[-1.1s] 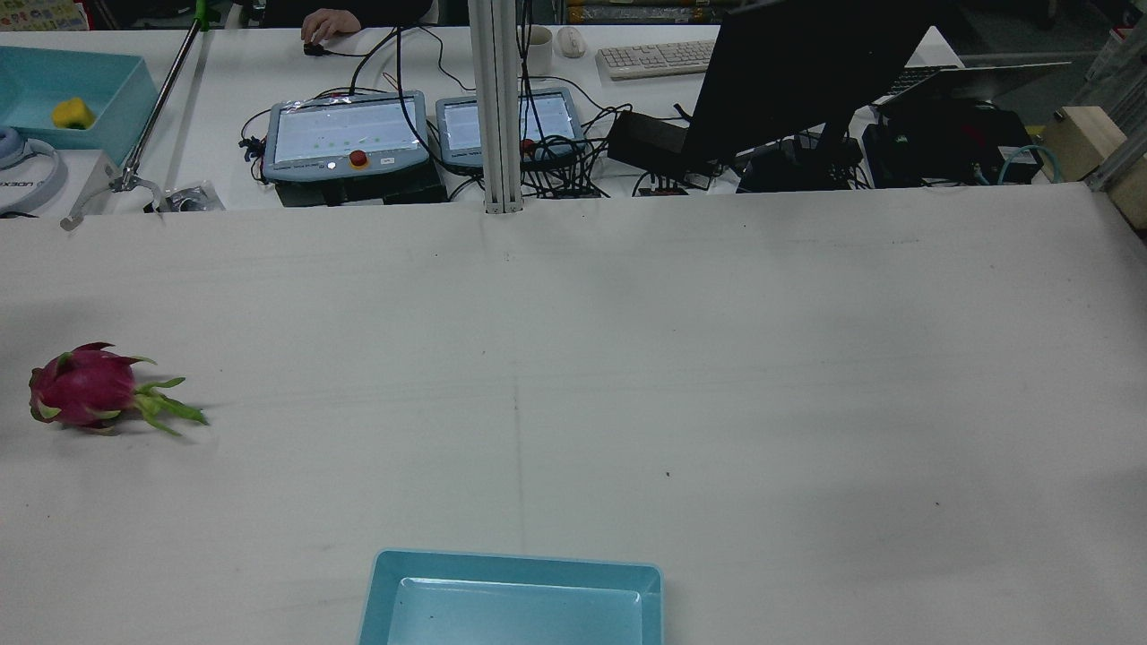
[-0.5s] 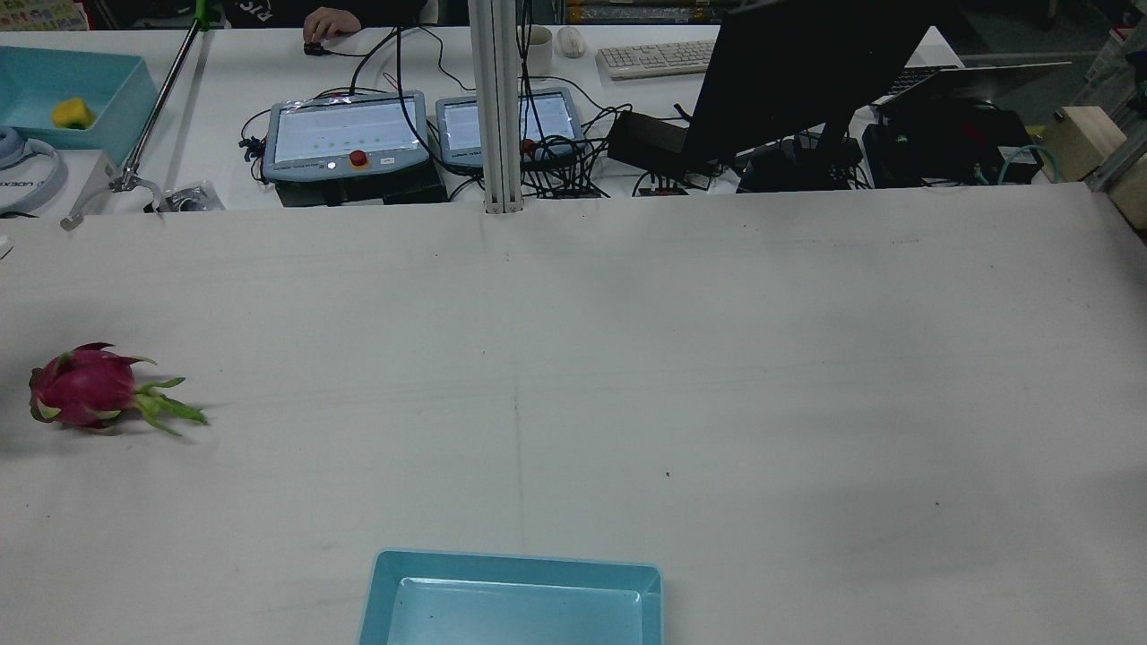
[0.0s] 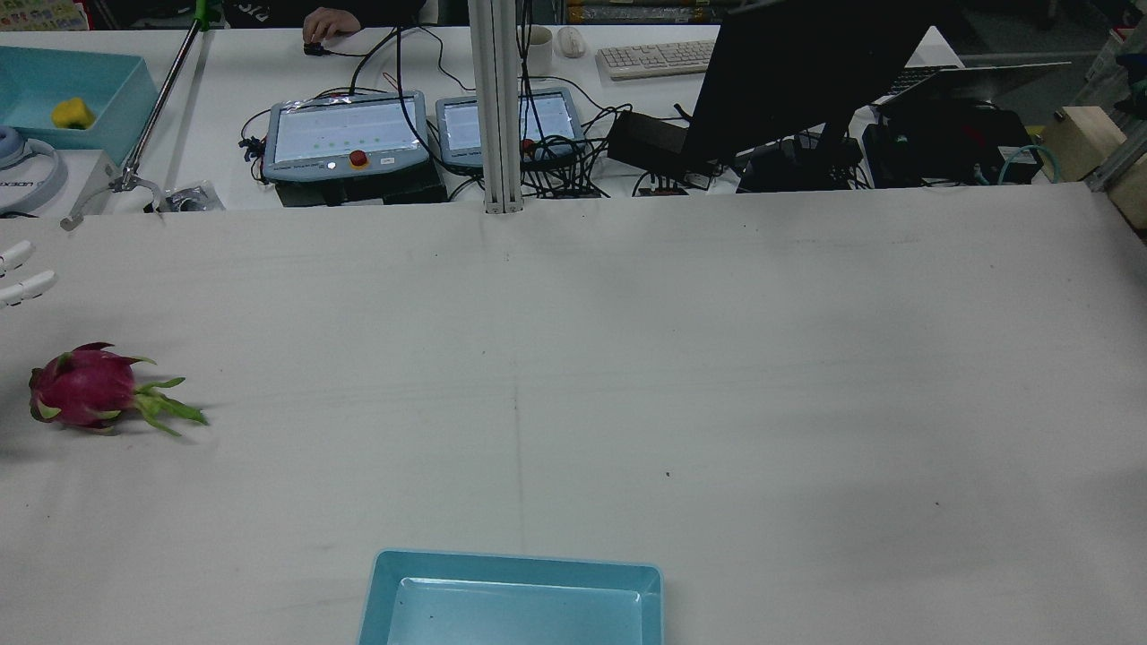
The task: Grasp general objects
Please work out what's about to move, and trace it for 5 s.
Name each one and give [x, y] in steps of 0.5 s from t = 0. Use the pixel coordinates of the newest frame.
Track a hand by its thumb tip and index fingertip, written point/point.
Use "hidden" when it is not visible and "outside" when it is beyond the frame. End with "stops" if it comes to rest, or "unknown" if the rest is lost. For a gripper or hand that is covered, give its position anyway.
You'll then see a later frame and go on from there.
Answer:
pink dragon fruit: [102, 389] [111, 385] [118, 387] [123, 394] [131, 400] [136, 403] [144, 392] [167, 375] [178, 393] [180, 413] [191, 462]
left white robot hand: [0, 389]/[54, 276] [37, 402]/[95, 273] [61, 416]/[129, 277] [69, 431]/[145, 301] [83, 442]/[148, 336] [93, 450]/[141, 360] [105, 442]/[131, 353] [136, 428]/[161, 334] [140, 449]/[185, 350] [128, 473]/[197, 368] [127, 522]/[215, 410]

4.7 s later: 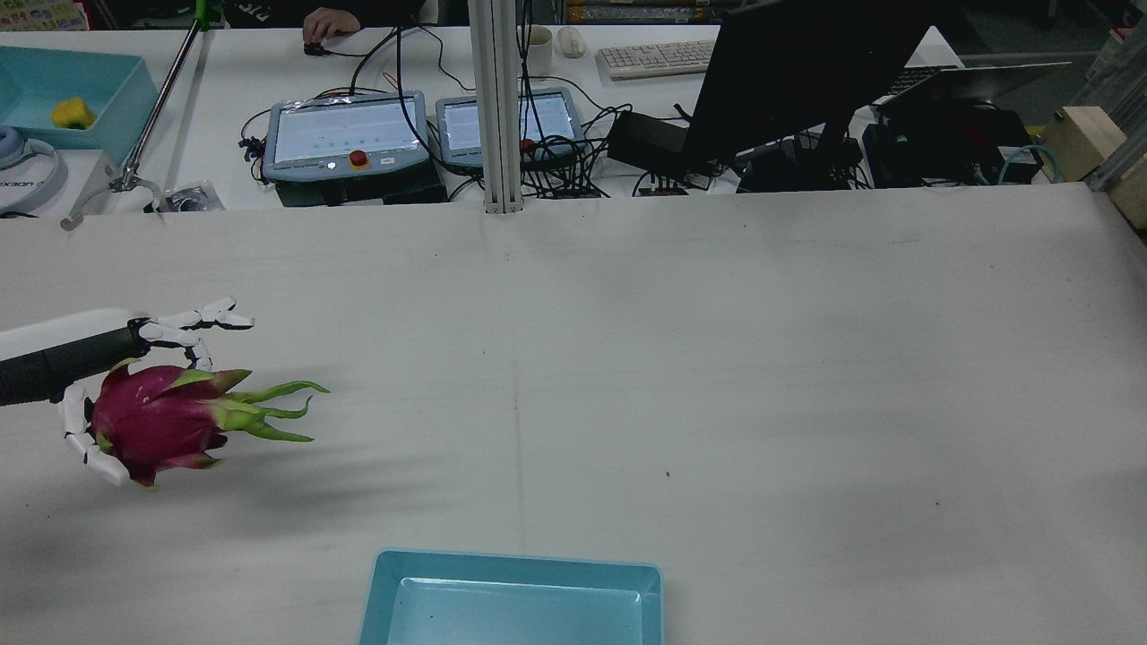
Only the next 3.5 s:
pink dragon fruit: [181, 419] [196, 481] [221, 541] [309, 593] [443, 627] [490, 625] [526, 629] [550, 639]
left white robot hand: [124, 480]/[201, 373] [129, 541]/[221, 427] [147, 600]/[250, 481] [239, 643]/[331, 532] [358, 643]/[453, 568] [394, 643]/[497, 571] [379, 611]/[493, 514] [319, 550]/[446, 406]

